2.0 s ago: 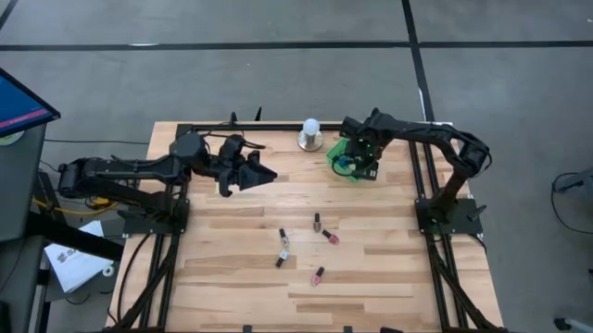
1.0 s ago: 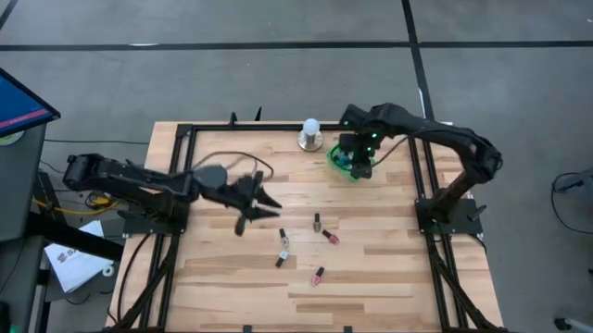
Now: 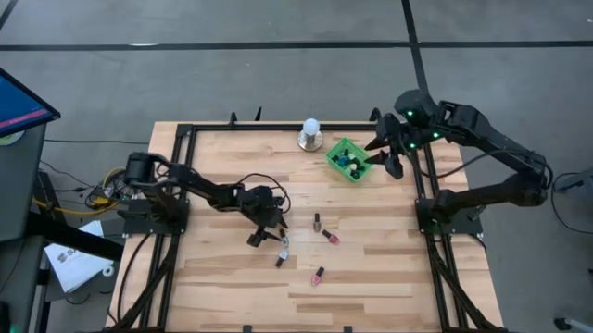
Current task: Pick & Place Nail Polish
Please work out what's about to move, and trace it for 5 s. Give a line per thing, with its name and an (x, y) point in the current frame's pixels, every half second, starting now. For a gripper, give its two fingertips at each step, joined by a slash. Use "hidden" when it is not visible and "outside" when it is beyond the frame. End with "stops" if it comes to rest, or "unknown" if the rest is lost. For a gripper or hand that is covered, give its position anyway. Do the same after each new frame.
clear glitter nail polish bottle: (284, 238) (286, 238) (286, 228) (282, 203) (275, 173) (282, 168) (286, 170) (295, 174) (296, 175) hidden hidden
robot's left gripper: (288, 230)/(281, 241) (286, 233)/(281, 241) (284, 233)/(283, 236) (288, 189)/(288, 192) (269, 162)/(268, 164) (282, 169)/(280, 172) (286, 171)/(284, 174) (294, 175)/(292, 177) (296, 176)/(294, 178) stops
robot's right gripper: (365, 162)/(365, 151) (360, 168)/(360, 158) (356, 164)/(357, 155) (342, 147)/(342, 137) (321, 149)/(319, 133) (295, 167)/(291, 149) (297, 175)/(290, 156) (298, 178)/(290, 159) (298, 180)/(293, 168) (297, 176)/(295, 172) (335, 131)/(336, 127)

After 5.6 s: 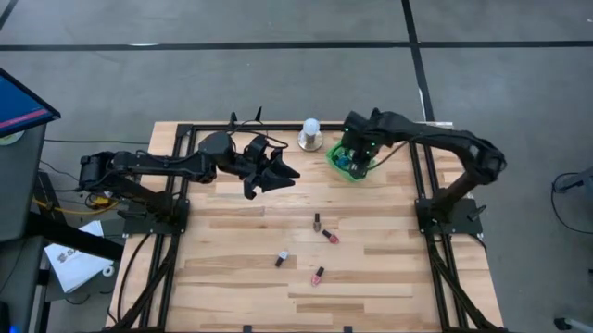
white nail polish bottle: (282, 259) (282, 259) (282, 259) (282, 259) (282, 258) (284, 255) (287, 226) (278, 194) (263, 176) (254, 171) (245, 166)
robot's left gripper: (300, 176)/(295, 182) (300, 179)/(296, 185) (295, 209)/(293, 219) (287, 244)/(289, 255) (279, 254)/(283, 263) (276, 255)/(278, 257) (281, 235)/(283, 237) (273, 189)/(275, 191) (260, 179)/(261, 181) (250, 173)/(251, 175) (244, 170)/(243, 173)
robot's right gripper: (357, 160)/(358, 157) (359, 164)/(360, 160) (355, 158)/(359, 147) (357, 140)/(363, 128) (359, 139)/(365, 127) (359, 139)/(365, 128) (347, 148)/(351, 138) (327, 153)/(326, 141) (317, 144)/(316, 128) (308, 143)/(306, 127) (299, 139)/(297, 122)

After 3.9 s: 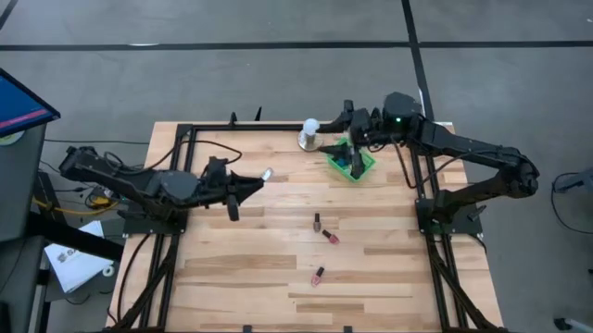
white nail polish bottle: (265, 177) (256, 172) (247, 167) (250, 166) (260, 166) (271, 166) (288, 170) (294, 173) (296, 170) (298, 164) (306, 150)
robot's left gripper: (261, 180)/(262, 182) (252, 173)/(252, 176) (245, 172)/(245, 174) (241, 168)/(241, 171) (240, 169)/(239, 171) (268, 168)/(267, 171) (290, 175)/(288, 177) (294, 176)/(292, 179) (293, 178)/(292, 180) (294, 177)/(291, 180) (294, 171)/(292, 175)
robot's right gripper: (318, 147)/(316, 132) (312, 142)/(309, 126) (299, 140)/(297, 124) (299, 136)/(297, 119) (299, 147)/(296, 128) (298, 165)/(292, 143) (300, 179)/(292, 157) (301, 184)/(292, 164) (297, 178)/(295, 173) (297, 178)/(295, 173) (313, 145)/(311, 141)

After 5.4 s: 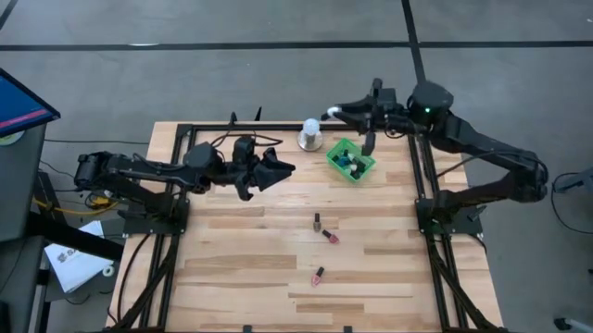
white nail polish bottle: (331, 114) (345, 130) hidden hidden hidden hidden (348, 159) stops
robot's left gripper: (295, 167)/(292, 171) (295, 166)/(292, 170) (296, 170)/(293, 174) (271, 158)/(268, 162) (250, 155)/(248, 158) (250, 155)/(249, 159) (250, 155)/(249, 159) (250, 155)/(249, 159) (249, 155)/(248, 159) (237, 157)/(238, 160) (249, 168)/(250, 170)
robot's right gripper: (334, 113)/(335, 110) (343, 129)/(345, 127) (340, 145)/(342, 143) (353, 144)/(355, 142) (352, 153)/(354, 151) (353, 154)/(356, 152) (348, 153)/(356, 144) (334, 123)/(341, 115) (350, 98)/(356, 87) (380, 97)/(385, 85) (364, 155)/(366, 146)

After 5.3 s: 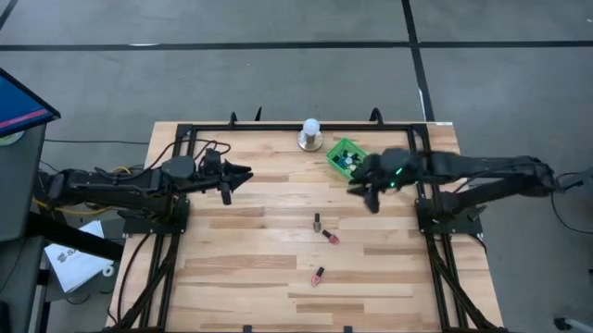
robot's left gripper: (252, 169)/(253, 173) (251, 167)/(254, 176) (250, 167)/(254, 176) (252, 171)/(254, 181) (252, 171)/(254, 181) (247, 168)/(249, 179) (235, 172)/(236, 182) (233, 179)/(233, 185) (235, 185)/(236, 189) stops
robot's right gripper: (347, 191)/(349, 184) (339, 230)/(344, 221) (330, 241)/(336, 230) (335, 238)/(336, 237) (337, 235)/(337, 233) (322, 238)/(329, 228) (327, 243)/(333, 234) (330, 237)/(332, 235) (335, 182)/(337, 180) (352, 159)/(353, 157) (340, 167)/(345, 160)

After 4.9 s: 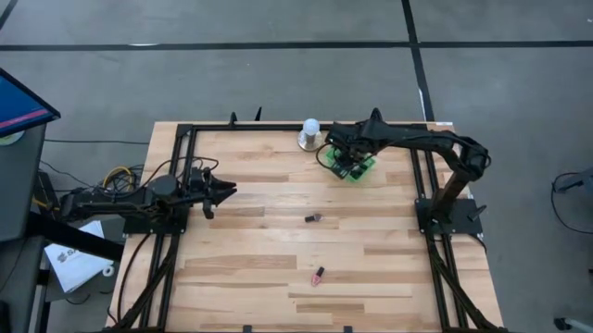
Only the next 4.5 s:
robot's right gripper: (347, 162)/(352, 156) (315, 203)/(317, 191) (309, 224)/(309, 212) (309, 225)/(309, 217) (310, 218)/(310, 218) (315, 191)/(317, 187) (318, 201)/(324, 188) (322, 208)/(323, 197) (322, 205)/(322, 203) (310, 195)/(310, 193)

